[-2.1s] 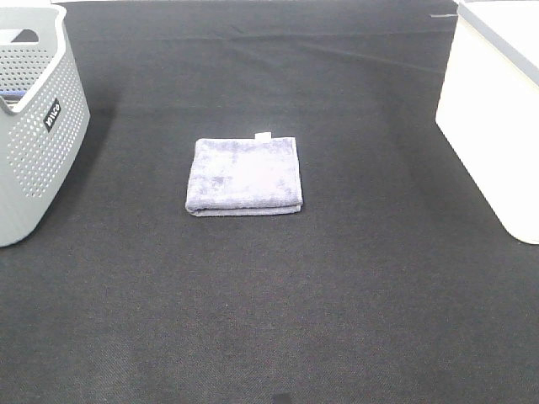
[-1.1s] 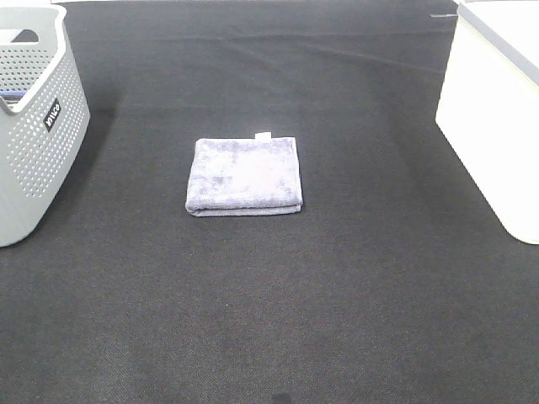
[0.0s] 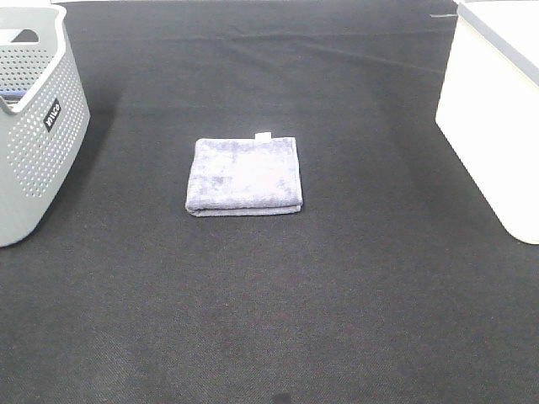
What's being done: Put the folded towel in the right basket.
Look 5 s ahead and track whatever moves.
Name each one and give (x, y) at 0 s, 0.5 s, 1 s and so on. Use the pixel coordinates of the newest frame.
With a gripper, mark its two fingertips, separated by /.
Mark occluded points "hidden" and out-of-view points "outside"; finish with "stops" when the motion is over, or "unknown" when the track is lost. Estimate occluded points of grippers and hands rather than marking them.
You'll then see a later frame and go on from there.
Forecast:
black robot gripper: outside outside outside outside outside outside (447, 72)/(501, 86) (382, 84)/(425, 96) (322, 112)/(359, 124) (299, 145)/(334, 160) (281, 163)/(317, 176)

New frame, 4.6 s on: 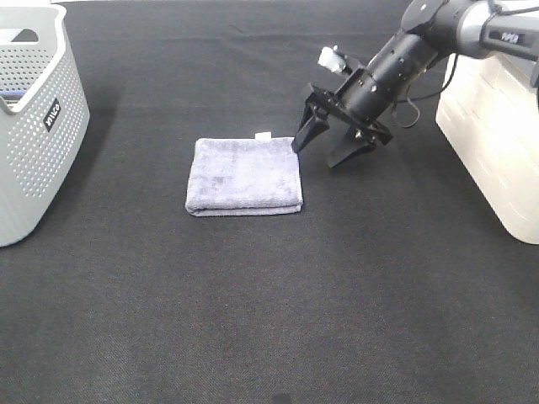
folded lavender towel: (244, 176) (244, 176) (249, 173) (254, 170) (331, 99) (413, 24) hidden hidden hidden hidden hidden
black robot gripper: (296, 151)/(330, 167) (277, 166)/(314, 178) (282, 164)/(304, 170) (288, 160)/(295, 160) outside outside outside outside outside outside (518, 85)/(537, 99)

